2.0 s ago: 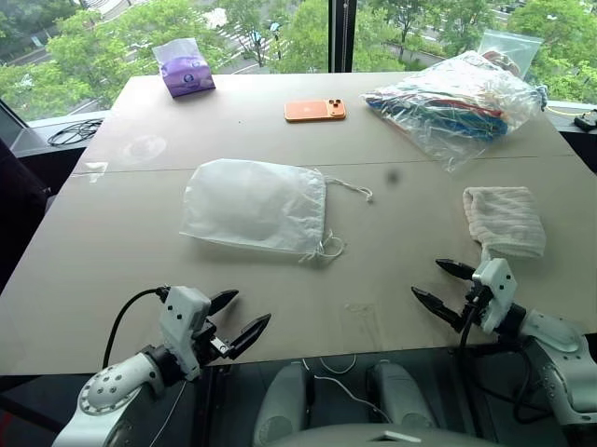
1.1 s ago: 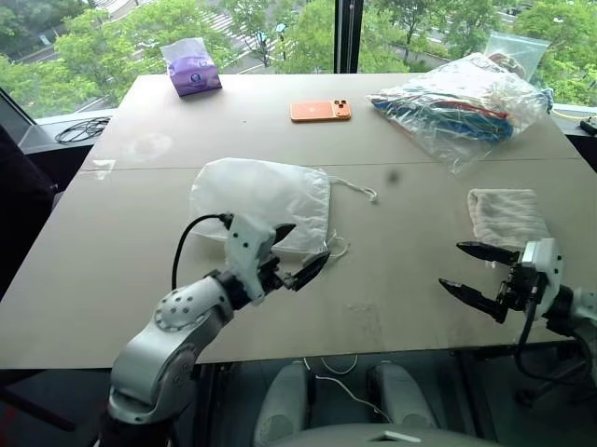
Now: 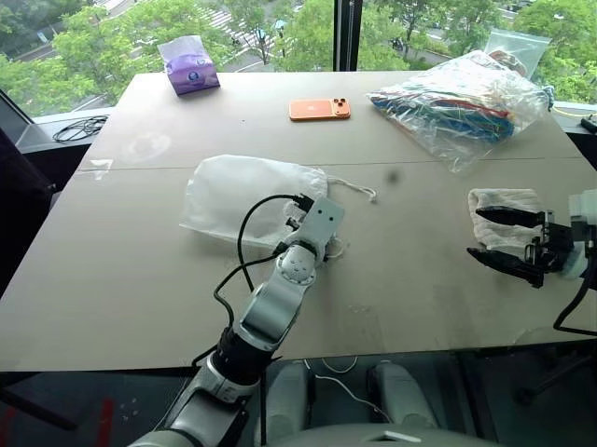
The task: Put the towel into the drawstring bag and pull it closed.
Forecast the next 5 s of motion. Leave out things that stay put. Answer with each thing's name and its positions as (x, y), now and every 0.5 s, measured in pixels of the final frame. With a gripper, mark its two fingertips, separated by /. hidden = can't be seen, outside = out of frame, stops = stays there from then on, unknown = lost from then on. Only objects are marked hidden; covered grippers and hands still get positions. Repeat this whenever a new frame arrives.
white drawstring bag: (256, 202) (247, 193) (249, 192) (243, 191) (261, 180) (273, 170) (250, 193) stops
left gripper: (312, 212)/(331, 225) (295, 210)/(299, 212) (295, 203)/(327, 212) (300, 211)/(305, 214) (301, 188)/(307, 189) (301, 169)/(306, 170) (284, 216)/(286, 219) (284, 219)/(300, 228) (299, 215)/(316, 233) (301, 225)/(304, 228) (283, 224)/(297, 235)
right gripper: (476, 210)/(466, 249) (479, 207)/(469, 245) (475, 210)/(465, 247) (478, 213)/(467, 250) (485, 209)/(467, 242) (491, 204)/(466, 235) (480, 210)/(457, 242) (477, 208)/(453, 240) stops

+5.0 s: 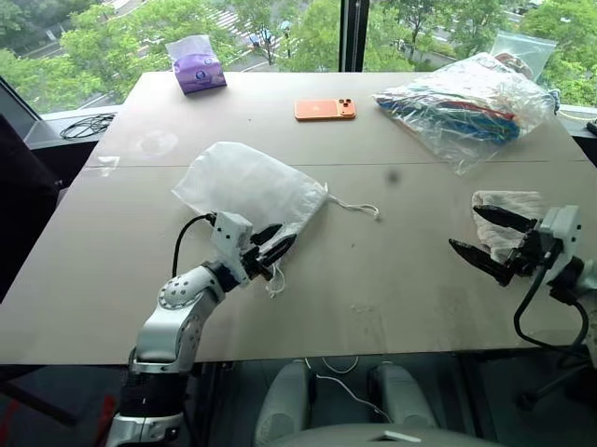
white drawstring bag: (249, 192) (249, 191) (251, 188) (227, 187) (225, 186) (229, 188) (229, 188) (232, 189) (250, 182) (268, 179) (262, 187)
beige towel: (513, 224) (513, 224) (513, 224) (509, 223) (508, 223) (503, 221) (488, 222) (458, 227) (397, 216) (335, 216) (339, 230)
left gripper: (283, 224)/(297, 235) (292, 223)/(306, 238) (289, 225)/(292, 228) (259, 200)/(261, 203) (261, 193)/(263, 195) (266, 191)/(268, 194) (266, 191)/(268, 194) (268, 192)/(270, 194) (279, 182)/(280, 184) (295, 180)/(296, 183) (306, 194)/(307, 197)
right gripper: (473, 207)/(449, 240) (468, 212)/(444, 244) (468, 214)/(444, 246) (467, 211)/(442, 243) (524, 204)/(486, 223) (537, 206)/(505, 213) (479, 209)/(481, 217) (449, 224)/(451, 229) (391, 213)/(394, 217) (330, 214)/(333, 217) (333, 226)/(336, 230)

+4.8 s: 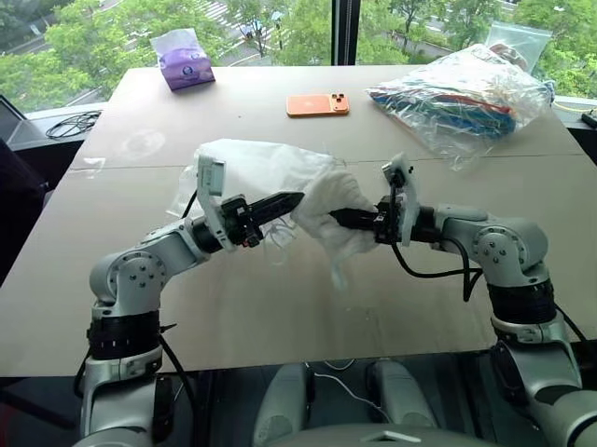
white drawstring bag: (257, 184) (271, 191) (274, 178) (303, 168) (306, 169) (292, 157) (294, 166) (303, 168) (305, 168) (307, 168) (305, 176)
beige towel: (335, 216) (345, 250) (328, 206) (322, 183) (318, 181) (315, 177) (314, 184) (317, 175) (318, 175) (319, 176) hidden
left gripper: (303, 193)/(304, 196) (310, 197)/(311, 199) (324, 225)/(325, 228) (335, 198)/(336, 201) (331, 179)/(332, 182) (329, 144)/(330, 147) (335, 159)/(336, 162) (331, 156)/(332, 158) (325, 150)/(326, 153) (318, 145)/(320, 147) (288, 156)/(293, 161)
right gripper: (328, 212)/(331, 216) (340, 248)/(342, 250) (322, 199)/(324, 202) (327, 172)/(326, 176) (320, 162)/(313, 170) (322, 204)/(321, 208) (319, 191)/(318, 195) (316, 174)/(314, 178) (346, 181)/(344, 184) (375, 188)/(373, 191) (388, 186)/(386, 189)

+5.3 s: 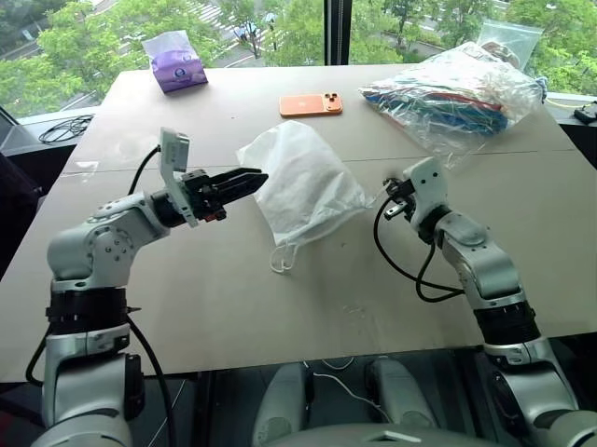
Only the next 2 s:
white drawstring bag: (301, 183) (301, 183) (302, 183) (303, 179) (303, 163)
left gripper: (261, 170)/(269, 176) (253, 195)/(259, 201) (262, 218)/(267, 222) (249, 231)/(252, 233) (147, 201)/(151, 203)
right gripper: (390, 181)/(387, 183) (388, 178)/(385, 180) (390, 177)/(387, 180) (402, 173)/(399, 176) (453, 156)/(450, 159)

